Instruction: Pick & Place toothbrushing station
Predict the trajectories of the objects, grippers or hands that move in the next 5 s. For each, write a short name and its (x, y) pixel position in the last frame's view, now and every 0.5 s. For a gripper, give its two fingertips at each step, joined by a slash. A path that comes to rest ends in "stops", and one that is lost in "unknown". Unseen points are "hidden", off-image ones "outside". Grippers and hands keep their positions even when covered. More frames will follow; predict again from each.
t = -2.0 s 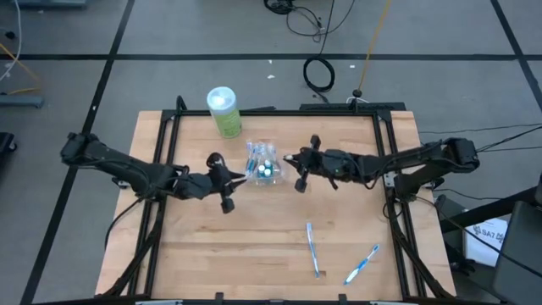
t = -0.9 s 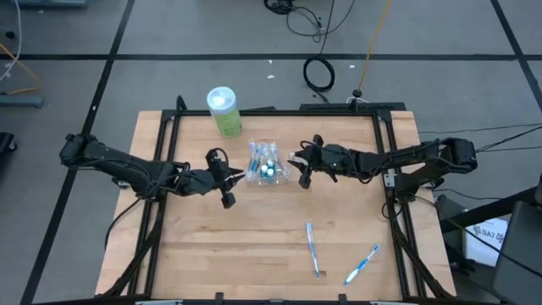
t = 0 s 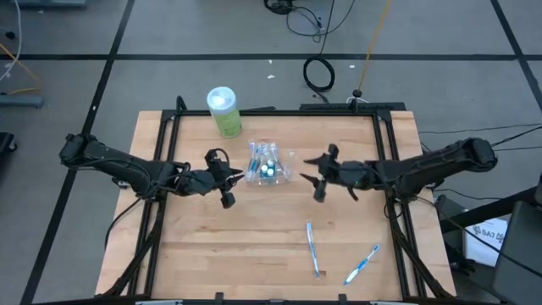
slim light blue toothbrush: (313, 250) (313, 250) (313, 250) (313, 250) (312, 250) (304, 236) (293, 214) (282, 191) (279, 186) (278, 183) (275, 180)
robot's left gripper: (243, 171)/(244, 175) (243, 171)/(245, 174) (243, 171)/(245, 174) (243, 171)/(245, 175) (243, 171)/(245, 175) (243, 171)/(245, 175) (243, 171)/(245, 175) (246, 171)/(248, 174) (265, 174)/(266, 180) (273, 180)/(274, 191) (276, 178)/(278, 188)
robot's right gripper: (300, 173)/(304, 162) (306, 220)/(308, 209) (313, 239)/(317, 231) (309, 232)/(314, 225) (305, 237)/(310, 230) (305, 233)/(307, 231) (287, 222)/(288, 222) (280, 191)/(280, 191) (281, 182)/(281, 182) (279, 178)/(279, 178) (276, 179)/(276, 179)

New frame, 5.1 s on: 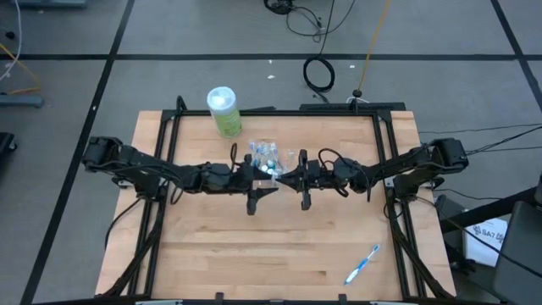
slim light blue toothbrush: (274, 180) (274, 180) (274, 179) (256, 166) (251, 164) (253, 162) (251, 162) (249, 162) stops
robot's left gripper: (276, 177)/(278, 188) (277, 182)/(277, 183) (275, 182)/(275, 182) (257, 160)/(257, 161) (250, 159)/(251, 160) (252, 160)/(253, 161) (250, 159)/(253, 163) (248, 162)/(254, 168) (247, 160)/(252, 165) stops
robot's right gripper: (276, 178)/(276, 178) (276, 178)/(276, 178) (276, 183)/(276, 179) (289, 186)/(289, 179) (289, 187)/(289, 179) (289, 187)/(289, 180) (290, 192)/(290, 184) (300, 208)/(301, 202) (329, 239)/(331, 236) (358, 267)/(355, 261) (358, 271)/(356, 265)

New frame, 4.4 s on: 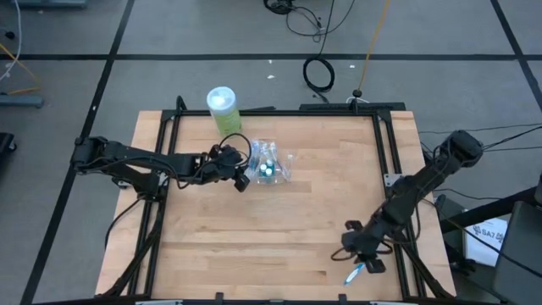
blue and white toothbrush: (362, 264) (362, 264) (362, 264) (354, 260) (350, 259) (331, 248) (310, 234) (294, 224) (287, 219) (281, 213) (279, 207)
robot's left gripper: (243, 160)/(248, 166) (243, 160)/(249, 165) (243, 160)/(249, 165) (242, 157)/(248, 162) (242, 156)/(248, 161) (242, 151)/(247, 157) (249, 168)/(253, 174) (272, 193)/(274, 198) (281, 200)/(282, 205) (282, 194)/(283, 199) (282, 191)/(283, 196)
robot's right gripper: (355, 264)/(352, 259) (358, 269)/(357, 264) (365, 270)/(363, 265) (355, 265)/(352, 260) (350, 262)/(349, 262) (330, 245)/(330, 244) (303, 230)/(303, 230) (292, 227)/(292, 227) (284, 221)/(284, 221) (280, 213)/(280, 213) (278, 205)/(278, 205)

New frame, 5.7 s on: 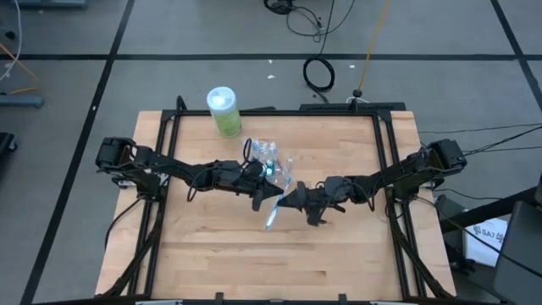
blue and white toothbrush: (278, 204) (278, 200) (280, 197) (282, 193) (285, 188) (289, 182) (290, 181) (290, 181) (290, 181) (293, 175) (288, 168)
robot's left gripper: (283, 192)/(283, 192) (283, 192)/(283, 192) (282, 193)/(282, 193) (285, 187)/(285, 187) (286, 177)/(286, 177) (291, 175)/(291, 175) (291, 175)/(291, 175) (291, 175)/(291, 176) (289, 175)/(290, 180) (263, 169)/(264, 176) (250, 149)/(253, 155)
robot's right gripper: (278, 204)/(278, 203) (280, 199)/(279, 196) (296, 204)/(295, 200) (321, 176)/(322, 171) (320, 175)/(320, 166) (296, 178)/(296, 164) (293, 175)/(293, 166) (293, 175)/(293, 174) (294, 175)/(294, 174) (302, 168)/(302, 167) (287, 160)/(287, 159)

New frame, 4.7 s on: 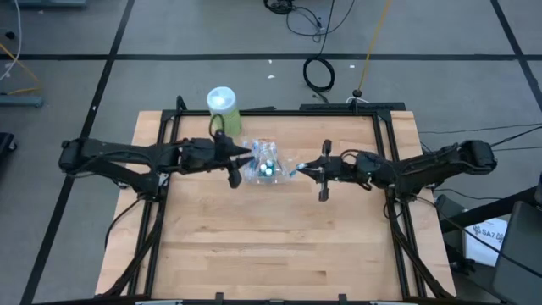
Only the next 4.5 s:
blue and white toothbrush: (294, 172) (285, 165) (284, 162) stops
robot's left gripper: (252, 152)/(255, 158) (251, 151)/(254, 157) (253, 154)/(255, 160) (251, 155)/(254, 161) (222, 148)/(224, 154) (206, 152)/(208, 158) (205, 159)/(207, 166) (207, 167)/(207, 173) (211, 172)/(211, 179) (212, 173)/(212, 180)
robot's right gripper: (297, 167)/(297, 166) (285, 158)/(285, 157) (283, 160)/(284, 158) (286, 165)/(288, 159) (312, 165)/(313, 157) (330, 178)/(329, 175) (339, 181)/(339, 181) stops

